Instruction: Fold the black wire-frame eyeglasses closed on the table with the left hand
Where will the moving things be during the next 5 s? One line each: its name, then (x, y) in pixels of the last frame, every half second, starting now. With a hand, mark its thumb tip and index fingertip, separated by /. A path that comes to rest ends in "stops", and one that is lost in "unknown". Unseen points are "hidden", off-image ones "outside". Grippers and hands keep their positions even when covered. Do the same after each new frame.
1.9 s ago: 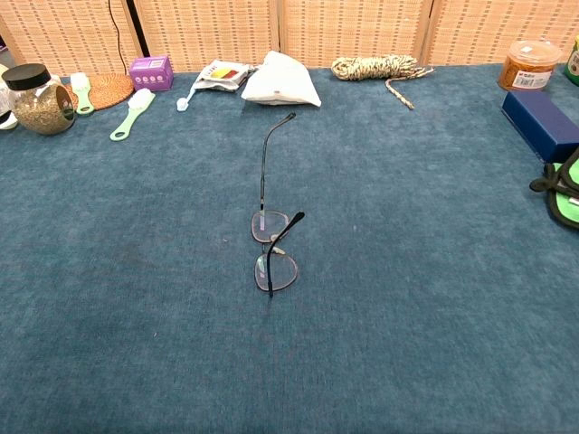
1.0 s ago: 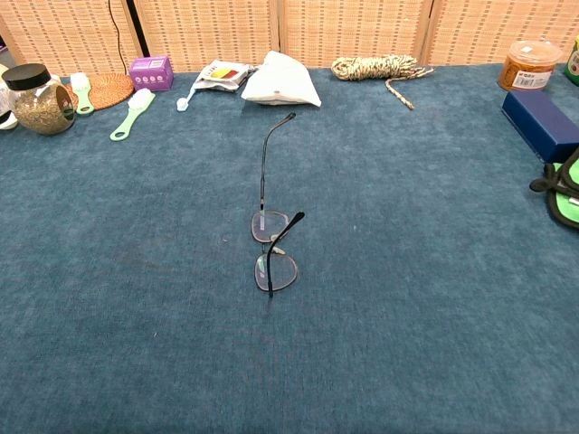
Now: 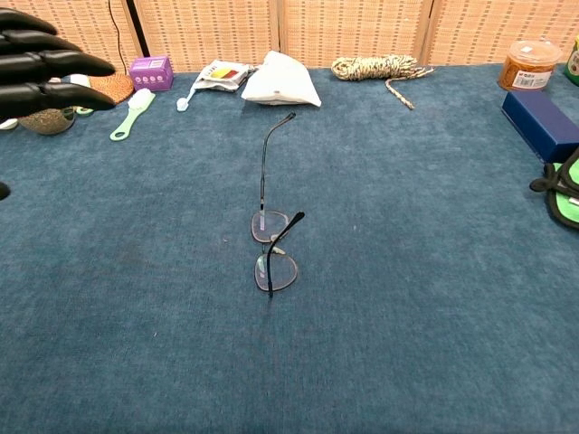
black wire-frame eyeglasses: (274, 231) (274, 231) (274, 231) (273, 231) (269, 229) (218, 243) (166, 219) (133, 220) (114, 231) (115, 231) (118, 228)
left robot hand: (8, 191)/(114, 104) (109, 210)/(236, 150) (185, 244)/(323, 209) (196, 281)/(323, 254) (174, 269)/(275, 250) (52, 267)/(163, 237) (6, 256)/(111, 218) (0, 255)/(81, 220) (0, 256)/(59, 222) (0, 255)/(62, 221) (0, 251)/(70, 211)

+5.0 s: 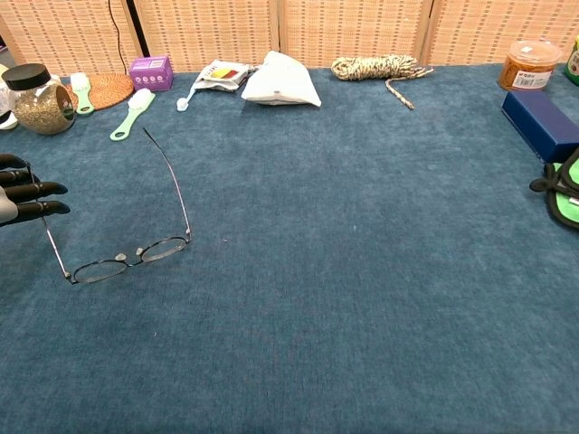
black wire-frame eyeglasses: (118, 228) (117, 222) (124, 226) (129, 231) (129, 231) (129, 231) (130, 231) (132, 228) (133, 225) (130, 227) (137, 224)
left robot hand: (0, 251)/(70, 211) (0, 246)/(71, 197) (0, 241)/(84, 171) (0, 237)/(100, 149) (53, 248)/(152, 158) (117, 270)/(204, 188) (142, 261)/(210, 197) (148, 259)/(202, 213) (151, 256)/(200, 214) (150, 259)/(197, 216) (157, 254)/(200, 214)

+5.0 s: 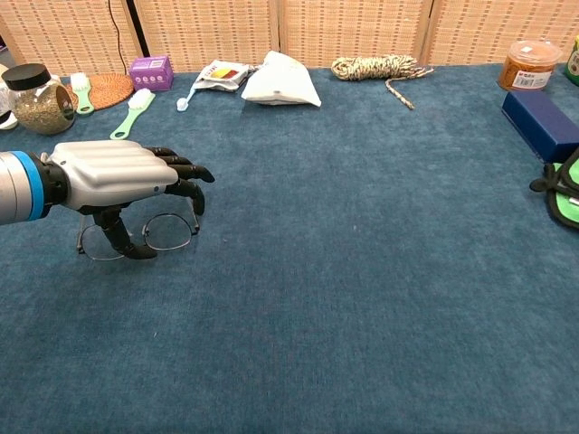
black wire-frame eyeglasses: (137, 224) (135, 231) (136, 226) (136, 223) (136, 223) (139, 222) (156, 218) (175, 215) (175, 215) (174, 215) (161, 209)
left robot hand: (157, 254)/(200, 214) (165, 248)/(188, 214) (167, 236)/(189, 206) (146, 220)/(207, 156) (95, 220)/(163, 149) (61, 235)/(134, 169) (112, 243)/(178, 179) (151, 244)/(213, 174) (178, 247)/(236, 172) (213, 265)/(267, 191) (210, 259)/(256, 191)

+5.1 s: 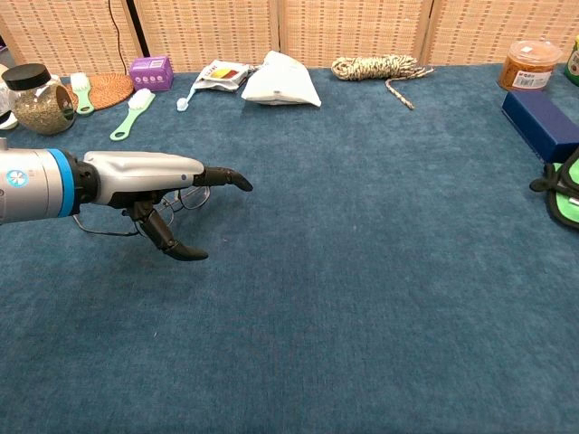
black wire-frame eyeglasses: (157, 207) (127, 216) (127, 216) (127, 216) (137, 220) (148, 222) (148, 222) (147, 223) (143, 224) (137, 226) (132, 229)
left robot hand: (207, 256)/(252, 190) (156, 243)/(205, 176) (126, 227)/(185, 155) (121, 233)/(178, 164) (151, 232)/(203, 161) (164, 236)/(216, 163) (142, 255)/(198, 182) (142, 264)/(191, 196) (145, 268)/(188, 206) (147, 266)/(177, 221) (149, 258)/(167, 227)

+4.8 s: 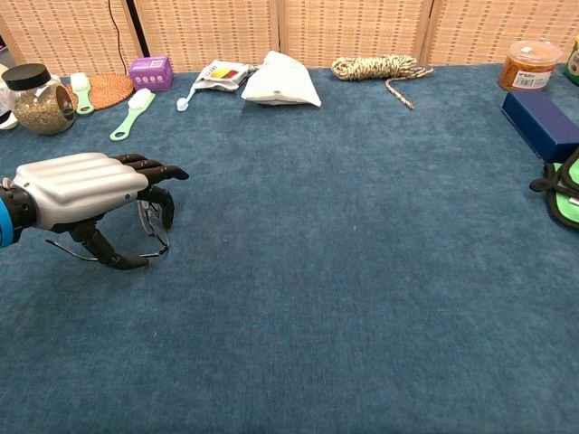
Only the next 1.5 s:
left robot hand: (148, 261)/(167, 228) (150, 254)/(165, 225) (134, 230)/(168, 168) (49, 190)/(91, 91)

